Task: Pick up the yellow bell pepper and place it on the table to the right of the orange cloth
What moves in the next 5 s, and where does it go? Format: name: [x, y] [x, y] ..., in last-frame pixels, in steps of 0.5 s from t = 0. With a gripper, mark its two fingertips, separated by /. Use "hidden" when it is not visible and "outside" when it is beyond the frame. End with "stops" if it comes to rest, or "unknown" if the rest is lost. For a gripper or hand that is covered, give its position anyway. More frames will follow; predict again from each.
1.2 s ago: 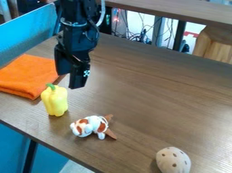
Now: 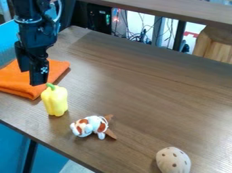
yellow bell pepper: [55, 100] [54, 100] [53, 100] [52, 100] [60, 88] [87, 69] [104, 68] [114, 72] [113, 74] stops
black robot gripper: [38, 84]/[27, 70] [42, 86]/[34, 76] [46, 88]/[42, 81] [50, 91]/[49, 86] [59, 78]/[58, 74] [86, 59]/[86, 56] [104, 58]/[103, 55] [114, 62]/[113, 60] [111, 63]/[106, 57] [100, 64]/[87, 51] [76, 90]/[64, 75]

